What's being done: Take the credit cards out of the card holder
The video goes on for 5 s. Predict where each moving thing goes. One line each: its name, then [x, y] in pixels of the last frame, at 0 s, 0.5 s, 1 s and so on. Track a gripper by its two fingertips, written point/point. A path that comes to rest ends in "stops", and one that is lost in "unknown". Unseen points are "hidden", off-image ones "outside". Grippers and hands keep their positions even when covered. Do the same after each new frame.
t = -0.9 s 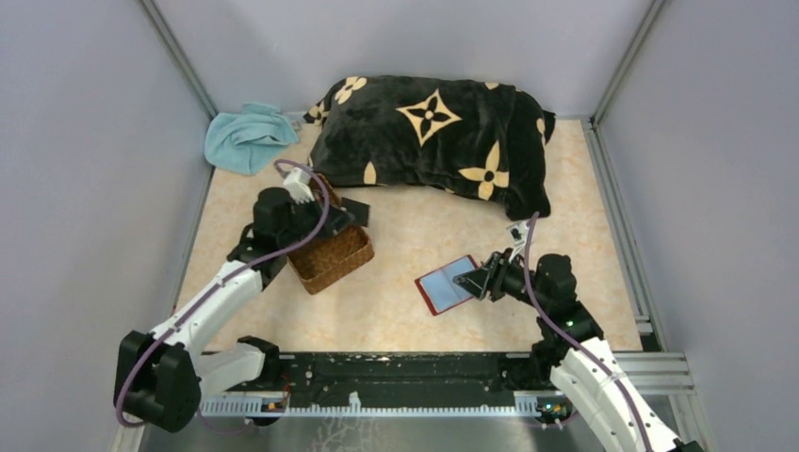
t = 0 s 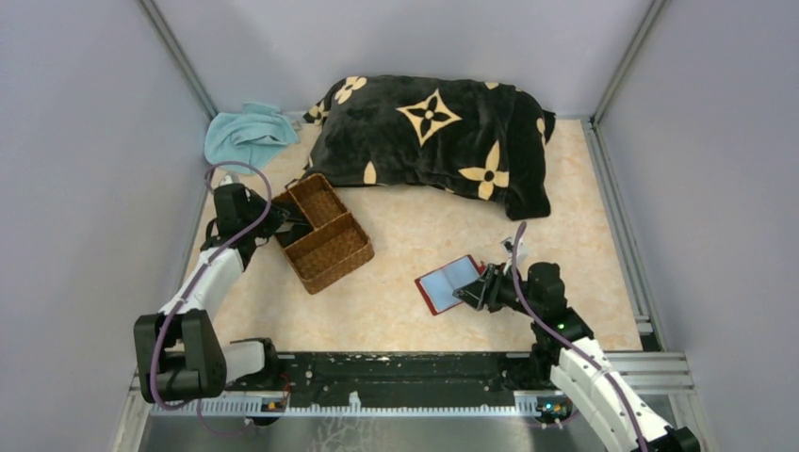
robot's left gripper: [286, 214]/[286, 214] [282, 225]/[282, 225] [285, 213]/[285, 213] [277, 215]/[292, 198] [310, 223]/[328, 215] [345, 256]/[365, 254] [345, 258]/[364, 255] [345, 258]/[364, 255] [350, 258]/[369, 257] [361, 263]/[380, 264] [360, 264]/[379, 264]
robot's right gripper: [454, 292]/[462, 290] [454, 292]/[462, 291] [454, 293]/[462, 292] [455, 293]/[463, 292] [463, 294]/[473, 294] [444, 284]/[466, 279] [434, 297]/[457, 287] [441, 294]/[451, 290] [433, 286]/[453, 279] [434, 294]/[454, 285] [444, 290]/[445, 290]

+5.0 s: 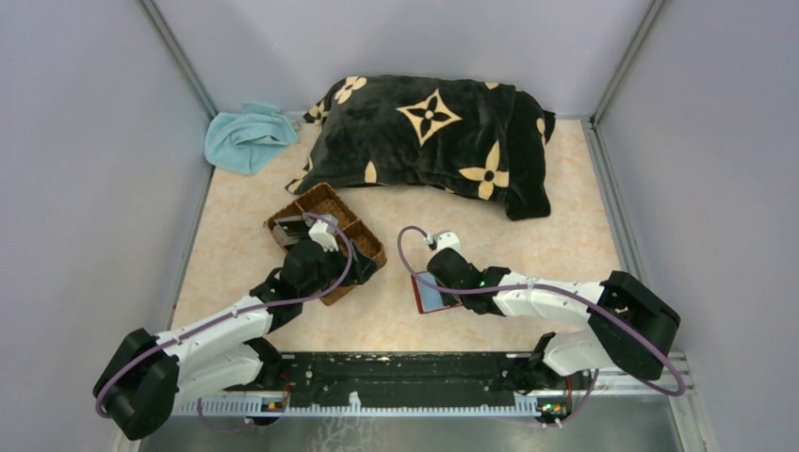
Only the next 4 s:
robot's left gripper: [361, 264]/[380, 264] [360, 264]/[379, 264] [357, 266]/[376, 267] [356, 266]/[376, 267] [361, 267]/[379, 269] [364, 268]/[378, 270] [389, 262]/[399, 266] [419, 295]/[428, 301] [422, 298]/[430, 303]
robot's right gripper: [444, 290]/[445, 289] [425, 292]/[449, 281] [423, 295]/[446, 284] [432, 290]/[436, 288] [430, 290]/[432, 289] [431, 282]/[446, 279] [453, 281]/[453, 281] [460, 283]/[462, 283] [454, 290]/[454, 290]

